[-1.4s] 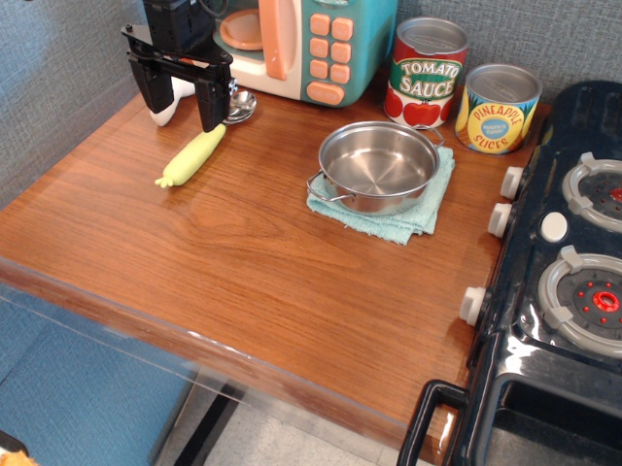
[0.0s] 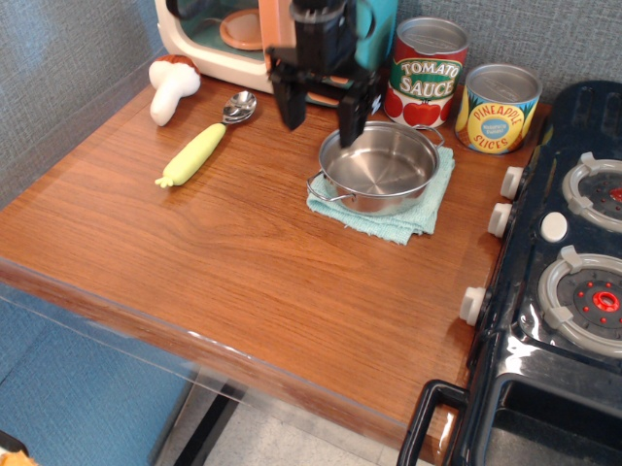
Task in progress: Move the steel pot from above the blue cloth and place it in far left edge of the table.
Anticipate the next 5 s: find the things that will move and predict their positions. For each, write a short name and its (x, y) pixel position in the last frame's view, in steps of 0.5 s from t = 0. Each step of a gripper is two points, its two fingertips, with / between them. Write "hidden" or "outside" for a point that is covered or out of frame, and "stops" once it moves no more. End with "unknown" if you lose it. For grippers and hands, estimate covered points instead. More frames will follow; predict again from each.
steel pot: (378, 168) (373, 168) (372, 172) (296, 144) (159, 145) (76, 154) (32, 194) (39, 211) (64, 218) (93, 209) (94, 211)
spoon with yellow-green handle: (206, 141) (206, 141) (206, 141) (206, 141) (206, 141) (212, 159) (208, 156) (213, 163) (210, 160) (214, 164) (214, 164)
black robot gripper: (293, 128)/(348, 146) (303, 152)/(333, 162) (311, 165)/(324, 171) (237, 141)/(247, 146) (101, 139)/(112, 144) (18, 149)/(28, 153) outside (0, 206)/(0, 212) (9, 213)/(20, 218) (38, 193)/(54, 201) (16, 164)/(59, 182)

